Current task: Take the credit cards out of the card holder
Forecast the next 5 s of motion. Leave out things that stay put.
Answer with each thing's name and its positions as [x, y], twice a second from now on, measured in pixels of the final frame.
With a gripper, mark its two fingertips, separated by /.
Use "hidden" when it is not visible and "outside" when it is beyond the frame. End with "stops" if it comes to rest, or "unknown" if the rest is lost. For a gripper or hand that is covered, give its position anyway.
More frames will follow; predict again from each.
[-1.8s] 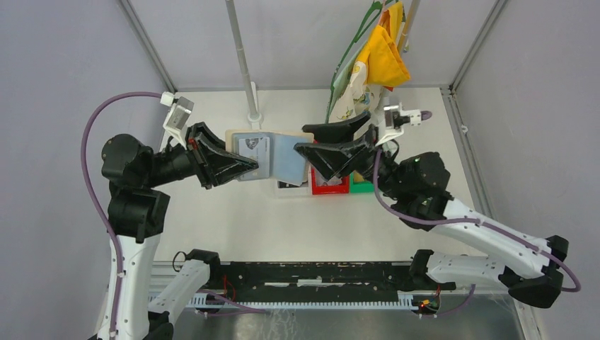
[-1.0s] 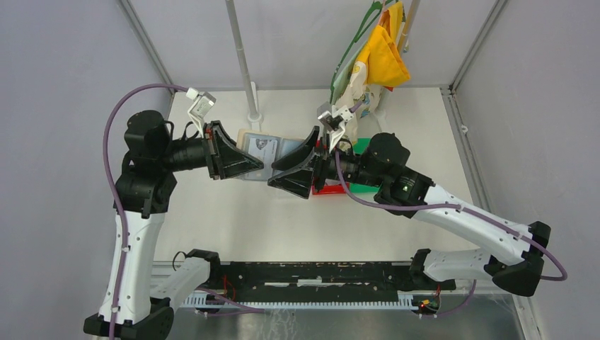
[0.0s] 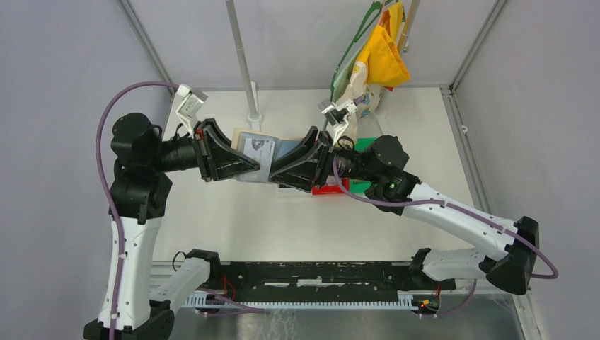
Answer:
white printed credit card: [256, 157] [257, 158] [260, 160] [262, 162] [262, 161] [263, 163] [267, 166] [274, 168] [281, 166] [305, 161] [330, 161]
robot's right gripper: [268, 176]/[267, 167] [264, 169]/[264, 168] [269, 173]/[269, 173] [273, 173]/[273, 173] [273, 175]/[273, 169] [269, 169]/[269, 169] [274, 173]/[274, 173] [279, 175]/[279, 175] [278, 177]/[277, 170] [293, 172]/[293, 172] [333, 166]/[333, 166]

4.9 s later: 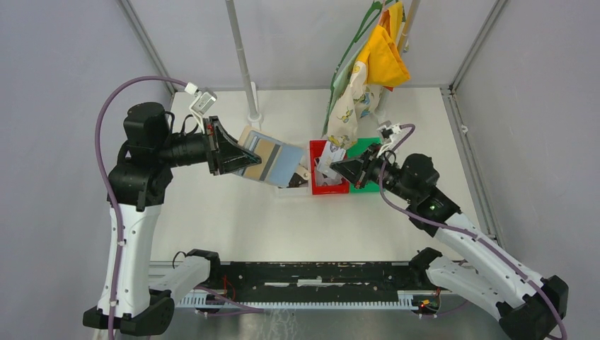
tan card holder with blue sleeves: [271, 158] [269, 161] [268, 163] [268, 163] [268, 163] [270, 173] [270, 184] [270, 192] [270, 192] [270, 189] [271, 186]
robot's left gripper: [260, 157]/[261, 159] [258, 161]/[259, 163] [258, 163]/[259, 165] [258, 162]/[259, 165] [258, 162]/[259, 165] [259, 173]/[259, 176] [257, 182]/[257, 185] stops
robot's right gripper: [332, 163]/[332, 163] [333, 172]/[333, 172] [327, 168]/[327, 168] [324, 168]/[326, 167] [328, 162]/[337, 159] [319, 167]/[336, 148] [297, 162]/[301, 138] [285, 178]/[288, 152] [290, 161]/[298, 137] [285, 178]/[290, 155] [289, 177]/[293, 152]

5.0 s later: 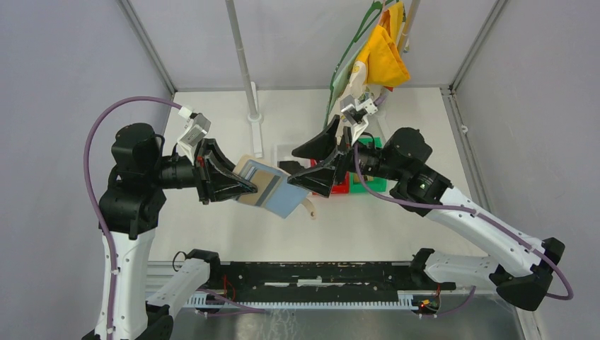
robot's left gripper: [258, 182]/[258, 185] [258, 180]/[258, 183] [258, 175]/[259, 186] [258, 178]/[258, 187] [258, 182]/[257, 190] [258, 182]/[257, 194] [258, 179]/[257, 191] [258, 181]/[257, 193] [257, 185]/[256, 197] stops
robot's right gripper: [288, 178]/[292, 153] [280, 181]/[280, 175] [278, 177]/[278, 176] [278, 177]/[278, 177] [279, 180]/[279, 180] [278, 180]/[278, 180] [277, 180]/[277, 180] [278, 182]/[278, 182] [278, 184]/[278, 184] [275, 184]/[275, 184] [272, 182]/[272, 182]

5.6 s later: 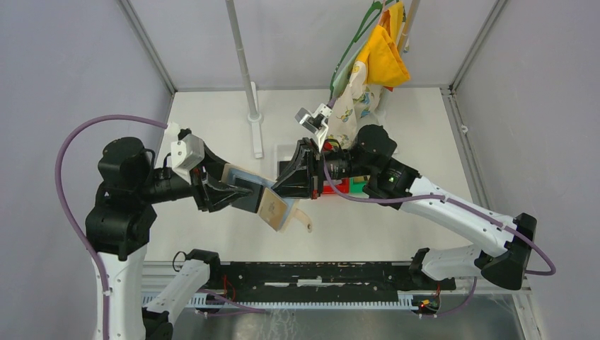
tan card holder with blue sleeves: [260, 195] [259, 197] [259, 194] [262, 189] [260, 186] [262, 185] [265, 184] [265, 185] [266, 184] [268, 172] [268, 163]
black credit card: [247, 194] [245, 198] [246, 194] [246, 192] [248, 188] [251, 187] [257, 188] [258, 187] [258, 185] [259, 173] [259, 165]
robot's left gripper: [249, 172]/[253, 188] [257, 191]/[255, 200] [256, 187]/[256, 191] [256, 184]/[256, 188] [258, 180]/[258, 183] [258, 180]/[259, 193] [261, 182]/[260, 195] [259, 190]/[259, 192] [259, 190]/[259, 192] [259, 177]/[260, 178] [259, 168]/[260, 170]
robot's right gripper: [267, 194]/[267, 194] [267, 194]/[267, 194] [275, 194]/[272, 173] [290, 162]/[295, 133] [269, 195]/[269, 171] [261, 194]/[261, 194] [271, 196]/[271, 196] [272, 193]/[272, 193] [271, 194]/[271, 193] [295, 159]/[304, 137] [271, 187]/[275, 176]

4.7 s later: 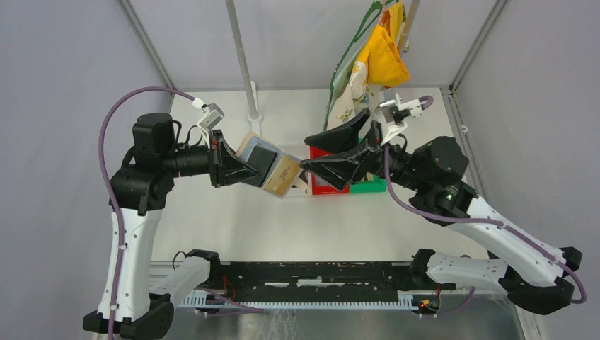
robot's left gripper: [259, 170]/[259, 172] [260, 169]/[261, 171] [262, 173]/[262, 175] [261, 173]/[262, 176] [262, 178]/[262, 182] stops
robot's right gripper: [298, 159]/[303, 138] [270, 188]/[272, 177] [268, 185]/[268, 177] [264, 177]/[264, 177] [264, 180]/[264, 180] [269, 183]/[269, 183] [273, 185]/[272, 180] [269, 183]/[268, 177] stops

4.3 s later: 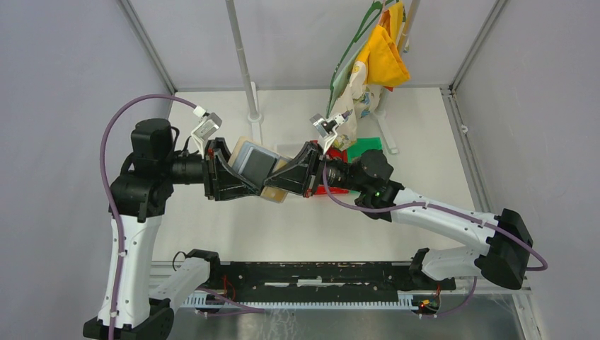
tan card holder with blue sleeves: [260, 170] [262, 170] [264, 171] [265, 171] [266, 172] [267, 170] [266, 165] [268, 165] [267, 159] [262, 157] [262, 166]
black credit card: [256, 171] [259, 172] [263, 174] [266, 175] [268, 176] [272, 178] [271, 177] [280, 183] [309, 169] [308, 166] [298, 163]
robot's left gripper: [261, 183]/[260, 190] [261, 182]/[261, 186] [262, 182]/[261, 185] [262, 181]/[261, 184] [262, 181]/[261, 184] [261, 180]/[261, 182] [261, 177]/[261, 180] [261, 177]/[261, 179] [260, 167]/[260, 169] [253, 166]/[255, 168] [253, 176]/[254, 178]
robot's right gripper: [264, 178]/[264, 178] [267, 179]/[267, 179] [269, 180]/[269, 180] [271, 182]/[271, 182] [272, 184]/[272, 184] [275, 187]/[275, 187] [272, 187]/[271, 181] [281, 186]/[281, 186] [311, 174]/[311, 174] [305, 165]/[305, 165] [298, 166]/[298, 166]

